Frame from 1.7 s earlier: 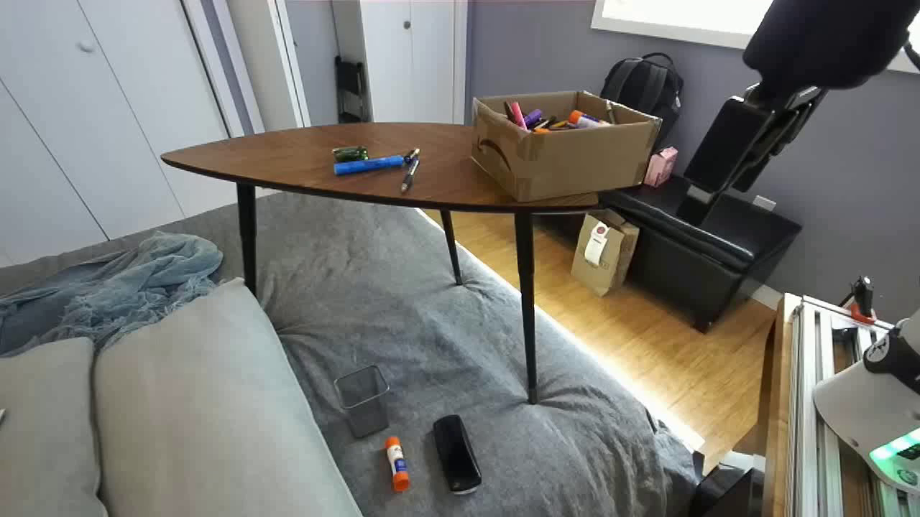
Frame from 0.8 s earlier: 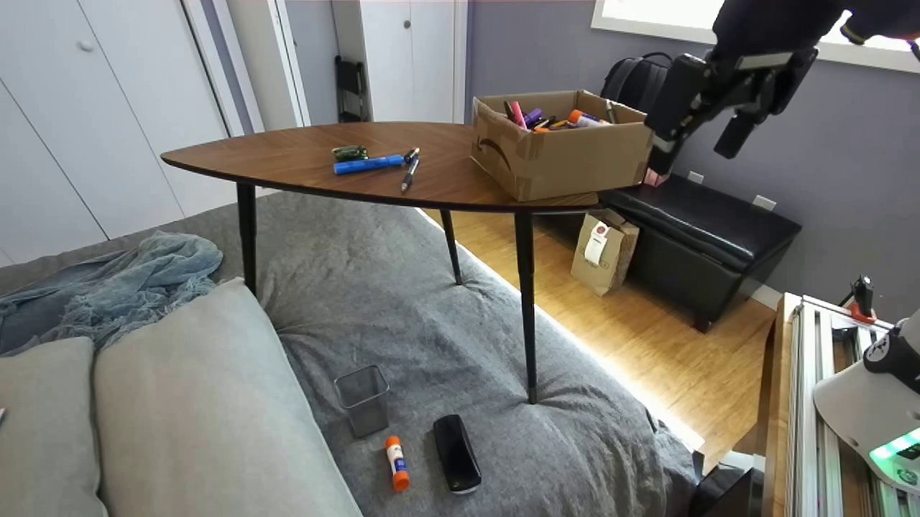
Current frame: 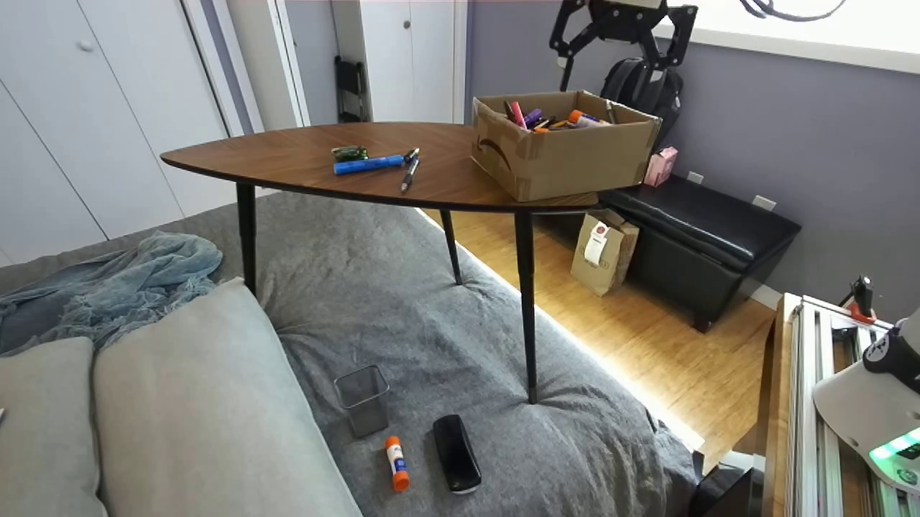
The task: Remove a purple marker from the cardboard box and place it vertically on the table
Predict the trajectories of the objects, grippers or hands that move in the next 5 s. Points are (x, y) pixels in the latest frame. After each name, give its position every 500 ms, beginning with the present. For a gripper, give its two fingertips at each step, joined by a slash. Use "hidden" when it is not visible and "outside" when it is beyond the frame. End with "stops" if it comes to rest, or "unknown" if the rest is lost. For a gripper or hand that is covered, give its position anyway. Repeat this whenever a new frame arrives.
gripper: (634, 100)/(566, 90) (629, 61)/(567, 42) (630, 65)/(569, 46) (624, 78)/(574, 58) (599, 103)/(567, 87) (572, 111)/(546, 95) (549, 118)/(528, 103) (537, 122)/(522, 111) (536, 124)/(522, 113) (536, 129)/(524, 120) (533, 131)/(523, 122)

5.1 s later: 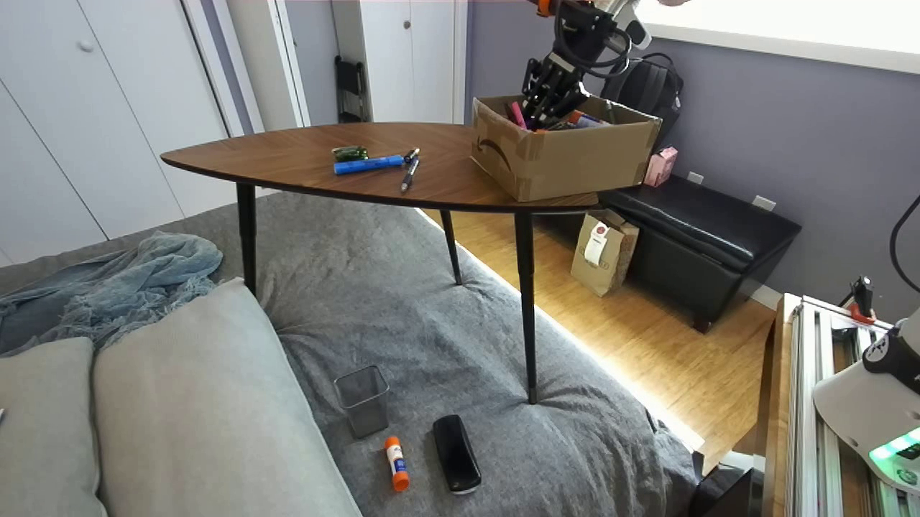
purple marker: (528, 124) (519, 118) (512, 73) (506, 50) (484, 60) (438, 81) (392, 91) (373, 92) (377, 98) (372, 119) (368, 137)
gripper: (531, 132)/(521, 124) (523, 129)/(516, 124) (526, 69)/(516, 65) (516, 30)/(504, 26) (509, 38)/(497, 35) (444, 71)/(432, 69) (381, 71)/(369, 70) (376, 73)/(364, 73) (380, 83)/(369, 84) (372, 112)/(361, 113) (371, 131)/(359, 131)

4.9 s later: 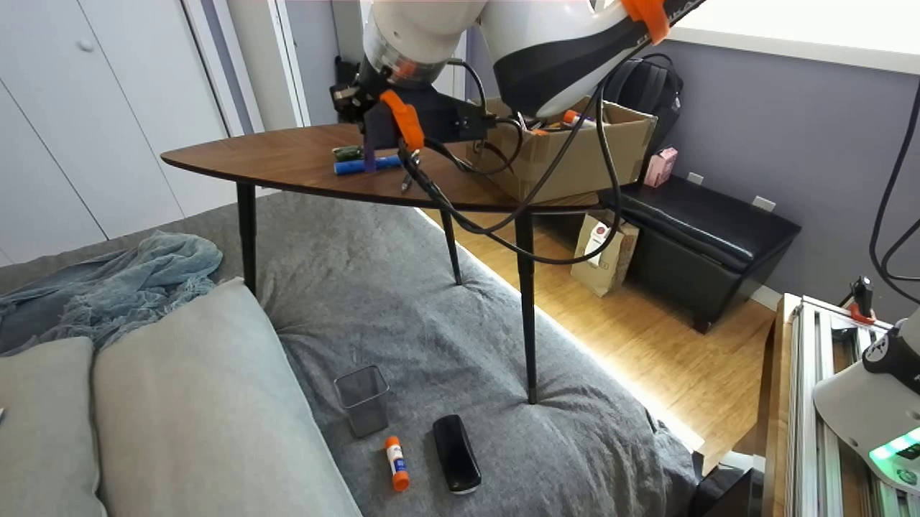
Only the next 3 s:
gripper: (371, 126)/(359, 127) (372, 137)/(360, 138) (386, 137)/(348, 139) (396, 141)/(338, 145) (408, 82)/(343, 91) outside outside

